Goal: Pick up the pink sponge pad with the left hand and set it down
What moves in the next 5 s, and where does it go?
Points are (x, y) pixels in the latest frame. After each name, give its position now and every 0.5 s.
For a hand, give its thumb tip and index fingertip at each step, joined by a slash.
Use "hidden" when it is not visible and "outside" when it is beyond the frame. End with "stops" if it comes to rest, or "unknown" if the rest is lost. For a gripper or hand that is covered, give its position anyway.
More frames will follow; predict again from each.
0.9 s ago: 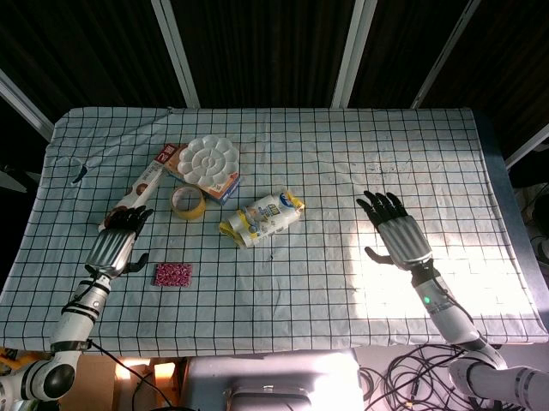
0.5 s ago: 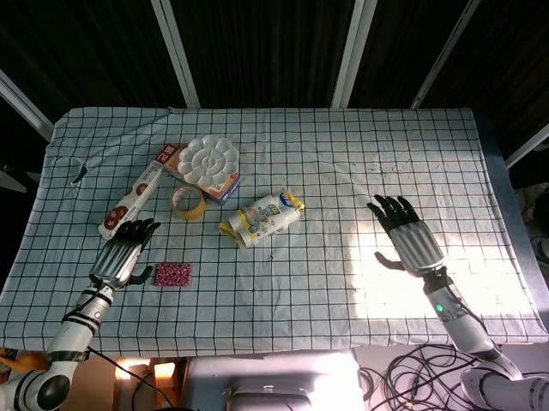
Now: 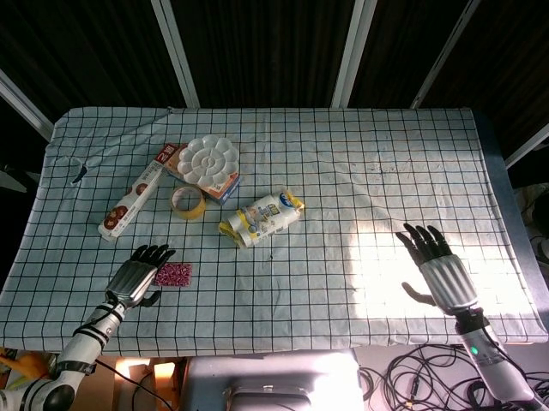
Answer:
pink patterned pad: (173, 274) (173, 274) (173, 274) (160, 266) (135, 267) (126, 269) stops
pink patterned pad: hidden hidden hidden (173, 274) (173, 274) (173, 274) (173, 274) (173, 274) (173, 274) (173, 274) (144, 280)
left robot hand: (160, 291)/(176, 250) (163, 289)/(176, 257) (163, 286)/(174, 259) (150, 279)/(160, 251) (127, 281)/(134, 253) (124, 283)/(134, 250) (153, 285)/(166, 253) (168, 288)/(182, 257) (166, 288)/(180, 259) (166, 285)/(178, 257) (137, 292)/(148, 263)
right robot hand: (402, 283)/(395, 232) (413, 290)/(408, 239) (416, 292)/(412, 241) (417, 293)/(412, 243) (417, 294)/(412, 243) (417, 294)/(413, 243) stops

